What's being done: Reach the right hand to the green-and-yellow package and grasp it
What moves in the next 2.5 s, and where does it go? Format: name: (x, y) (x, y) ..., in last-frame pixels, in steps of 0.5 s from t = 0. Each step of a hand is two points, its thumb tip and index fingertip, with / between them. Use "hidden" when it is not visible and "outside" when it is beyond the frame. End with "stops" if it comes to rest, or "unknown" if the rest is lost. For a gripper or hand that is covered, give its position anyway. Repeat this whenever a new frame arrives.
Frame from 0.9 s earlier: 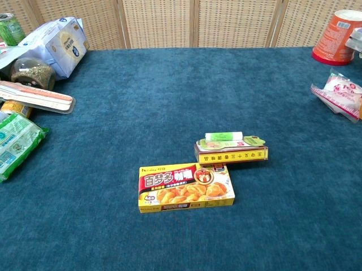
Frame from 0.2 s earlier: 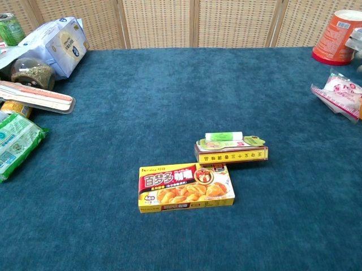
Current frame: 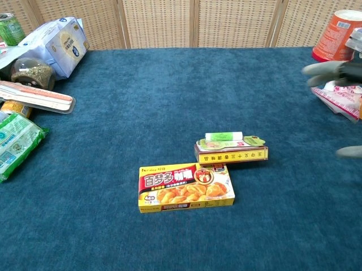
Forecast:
green-and-yellow lip balm package: (230, 141) (230, 141) (230, 141) (230, 141) (247, 141) (275, 121)
five-fingered robot hand: (337, 152)/(303, 71) (257, 172)/(220, 99) (247, 156)/(212, 101) (244, 164)/(209, 114) (243, 168)/(219, 126) (253, 151)/(237, 116)

